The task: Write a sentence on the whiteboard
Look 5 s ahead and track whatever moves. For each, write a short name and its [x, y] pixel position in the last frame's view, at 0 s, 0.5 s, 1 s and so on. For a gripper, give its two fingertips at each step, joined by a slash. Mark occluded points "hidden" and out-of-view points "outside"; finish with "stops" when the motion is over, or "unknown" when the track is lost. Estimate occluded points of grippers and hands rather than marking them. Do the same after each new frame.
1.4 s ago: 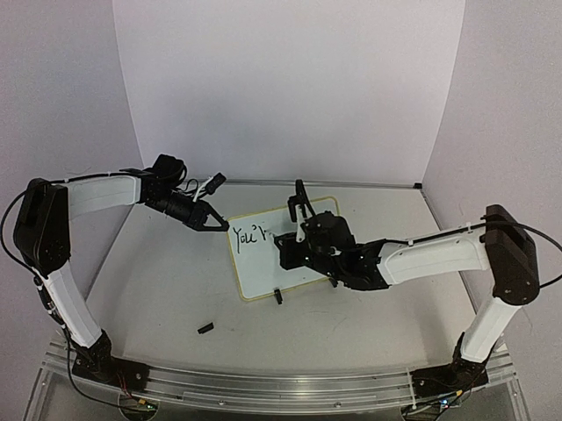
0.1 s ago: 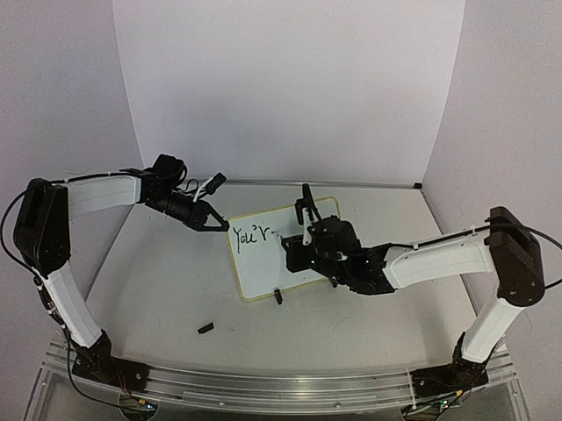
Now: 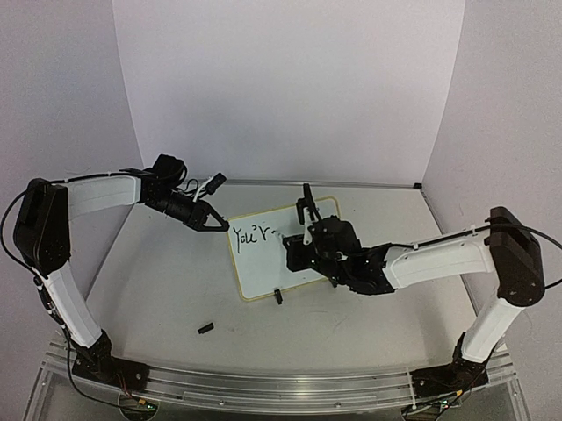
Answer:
white marker pen: [285, 239] [284, 239] [283, 239] [283, 245] [289, 242] [301, 231] [320, 232] [314, 230] [309, 229] stops
right gripper: [282, 241]/[284, 238] [281, 241]/[283, 238] [280, 241]/[281, 238] [280, 247]/[281, 243] [286, 244]/[288, 240] [297, 233]/[299, 230] [316, 234]/[317, 231] [310, 232]/[311, 229] [306, 231]/[308, 227] stops

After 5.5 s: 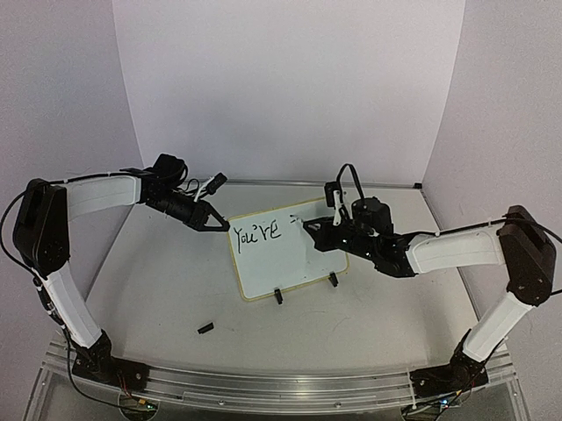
white marker pen: [306, 225] [304, 240] [315, 225] [311, 225] [310, 228] [312, 238] [310, 230] [313, 226] [317, 234] [319, 237] [324, 225]
right gripper: [303, 225]/[305, 222] [300, 241]/[302, 238] [312, 226]/[313, 223] [307, 227]/[309, 224] [308, 229]/[309, 226] [309, 240]/[311, 235] [308, 232]/[309, 227] [310, 227]/[312, 223] [314, 235]/[316, 231] [317, 238]/[318, 234] [320, 226]/[323, 222]

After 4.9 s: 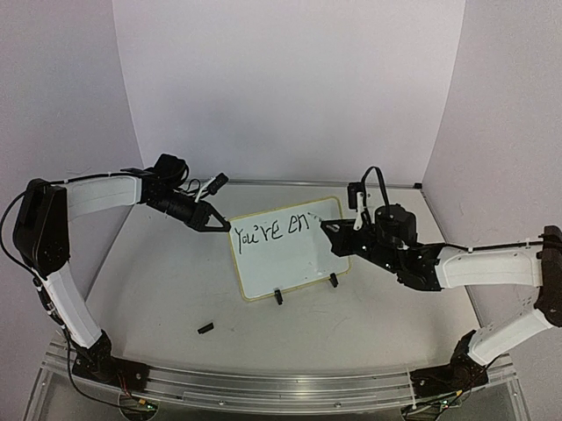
white marker pen: [323, 225] [325, 225] [327, 227] [325, 229] [326, 233] [327, 228] [328, 224] [329, 225] [329, 226] [331, 231] [333, 229]
right gripper: [320, 225]/[322, 222] [322, 226]/[324, 223] [324, 228]/[325, 225] [321, 231]/[323, 228] [322, 235]/[324, 231] [324, 229]/[326, 226] [325, 225]/[327, 222] [326, 226]/[328, 223] [327, 228]/[328, 224] [328, 233]/[330, 229] [331, 231]/[332, 227]

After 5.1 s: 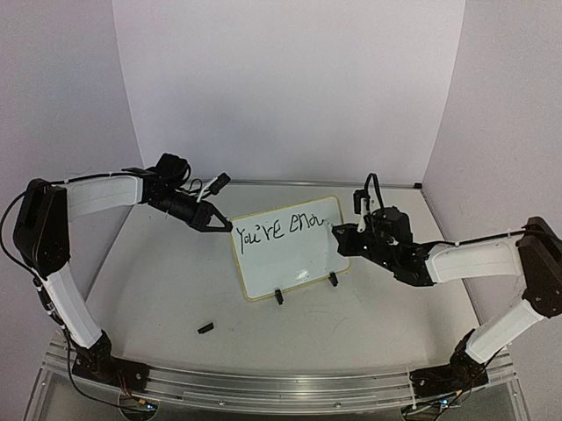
white marker pen: [334, 229] [334, 220] [336, 231] [341, 226] [346, 222] [344, 224] [343, 223] [342, 228] [344, 228] [344, 220] [348, 236]
right gripper: [331, 231]/[333, 226] [331, 222]/[333, 218] [334, 232]/[335, 228] [338, 228]/[340, 225] [342, 223]/[344, 220] [341, 226]/[343, 222] [339, 225]/[341, 220] [338, 230]/[340, 226] [341, 230]/[342, 226] [341, 222]/[342, 218] [344, 238]/[346, 234]

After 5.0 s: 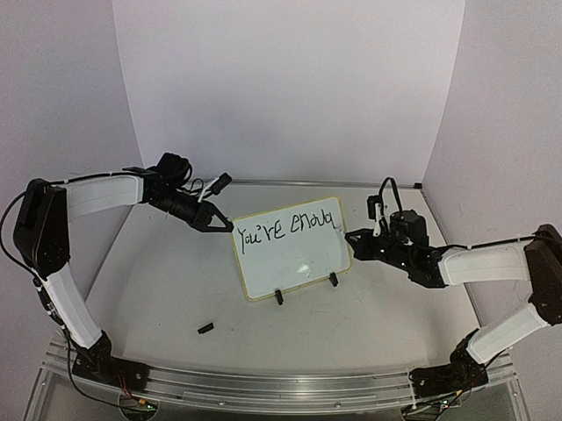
white marker pen: [348, 236] [346, 234] [349, 214] [346, 209] [346, 219] [347, 223] [349, 222] [351, 221] [351, 225] [357, 224] [355, 234]
right gripper: [344, 238]/[346, 233] [342, 236]/[344, 232] [345, 215]/[347, 211] [342, 210]/[344, 206] [343, 220]/[345, 217] [344, 225]/[346, 221] [346, 224]/[348, 220] [348, 223]/[350, 219] [348, 227]/[350, 223] [355, 226]/[356, 222] [351, 236]/[353, 232]

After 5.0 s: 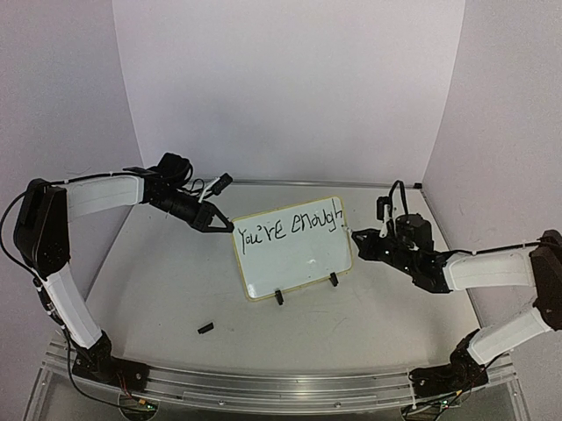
white marker pen: [355, 234] [354, 235] [354, 225] [311, 250] [287, 265] [267, 278] [267, 281] [267, 284] [269, 285] [268, 280] [269, 280]
right gripper: [351, 236]/[353, 232] [351, 237]/[353, 232] [350, 227]/[352, 223] [306, 252]/[308, 249] [283, 267]/[285, 263] [263, 280]/[264, 277] [263, 283]/[265, 279] [263, 286]/[265, 282] [265, 288]/[267, 284] [265, 283]/[266, 279] [266, 282]/[267, 279]

